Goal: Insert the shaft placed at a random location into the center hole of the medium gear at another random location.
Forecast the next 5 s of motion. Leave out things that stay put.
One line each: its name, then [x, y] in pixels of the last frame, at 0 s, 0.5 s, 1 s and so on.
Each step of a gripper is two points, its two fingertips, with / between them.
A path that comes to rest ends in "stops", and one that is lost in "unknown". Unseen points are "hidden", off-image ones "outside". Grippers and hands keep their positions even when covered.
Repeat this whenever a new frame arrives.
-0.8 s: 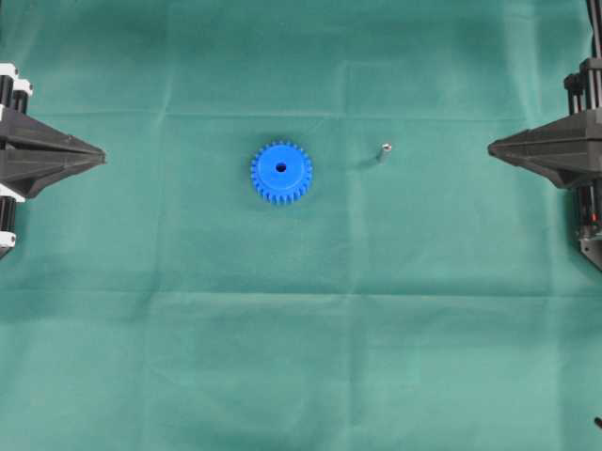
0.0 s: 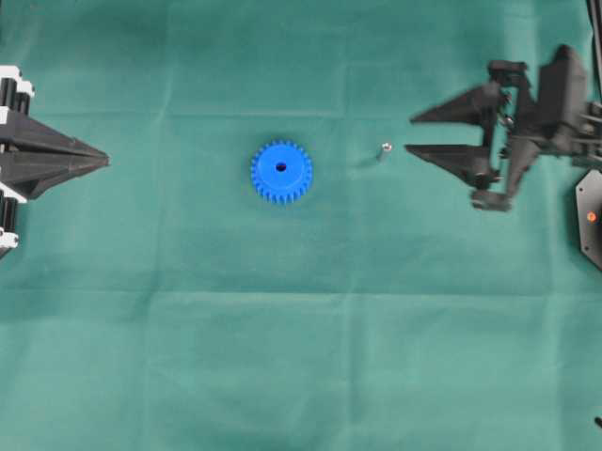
small metal shaft: [384, 153] [384, 153] [384, 153] [383, 153] [382, 148] [382, 133] [377, 135] [321, 146] [282, 155] [280, 157] [281, 163]
robot's right gripper: [399, 154]/[405, 111] [375, 162]/[385, 115] [376, 164]/[386, 120] [381, 151]/[383, 143] [377, 147]/[379, 139] [378, 129]/[380, 121] [373, 133]/[374, 125] [315, 143]/[316, 135] [273, 152]/[274, 144] [273, 154]/[274, 146] [273, 160]/[274, 152]

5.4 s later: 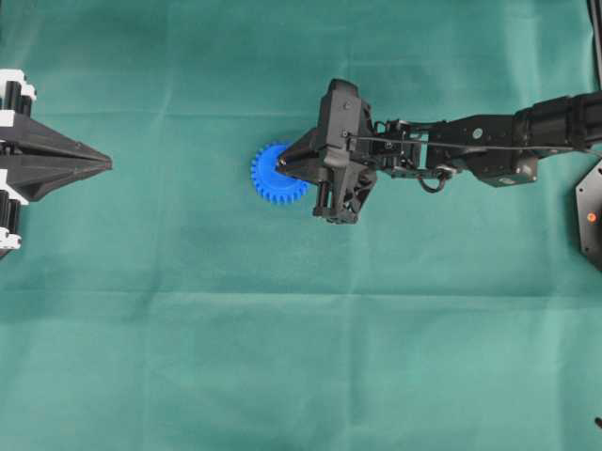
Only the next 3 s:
robot's right gripper: [275, 167]/[276, 159] [274, 167]/[275, 159] [271, 185]/[277, 143] [268, 173]/[275, 127] [292, 170]/[298, 122] [333, 175]/[339, 127] [339, 176]/[345, 128]

